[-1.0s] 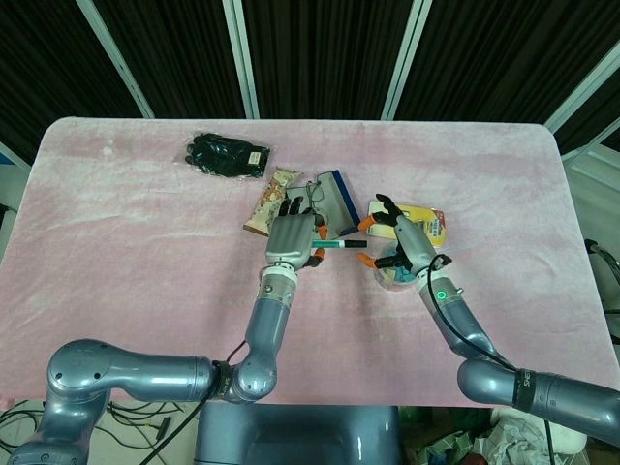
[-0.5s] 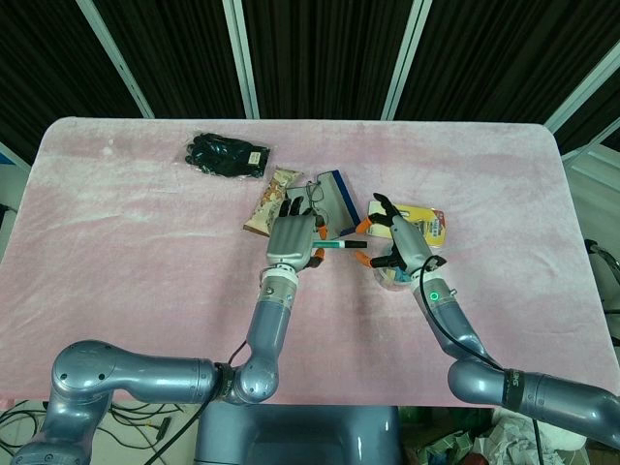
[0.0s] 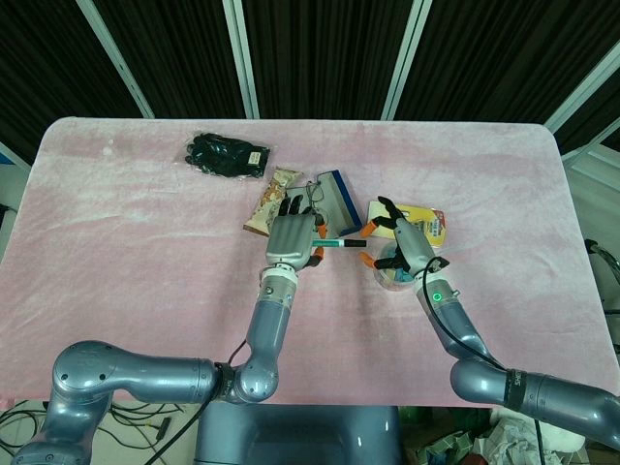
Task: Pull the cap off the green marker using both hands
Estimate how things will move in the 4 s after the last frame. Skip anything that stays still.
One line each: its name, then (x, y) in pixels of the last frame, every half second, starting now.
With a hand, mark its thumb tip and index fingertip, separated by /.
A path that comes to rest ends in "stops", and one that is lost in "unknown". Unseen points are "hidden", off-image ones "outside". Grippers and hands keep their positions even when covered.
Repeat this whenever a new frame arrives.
green marker: (327, 243) (328, 244) (329, 245) (329, 246) (319, 243) (278, 258) (272, 269) (274, 272) (274, 274)
black marker cap: (355, 243) (356, 245) (357, 247) (363, 246) (376, 246) (381, 270) (366, 269) (361, 277) (358, 279)
left robot hand: (320, 248)/(323, 238) (321, 249)/(324, 240) (322, 250)/(325, 240) (320, 250)/(323, 241) (311, 248)/(314, 238) (271, 262)/(274, 252) (265, 273)/(268, 264) (266, 286)/(274, 240) (270, 281)/(278, 223)
right robot hand: (360, 254)/(361, 235) (360, 253)/(362, 242) (361, 253)/(363, 243) (367, 252)/(370, 242) (379, 252)/(382, 242) (384, 275)/(387, 266) (369, 275)/(373, 266) (367, 282)/(370, 250) (373, 286)/(383, 229)

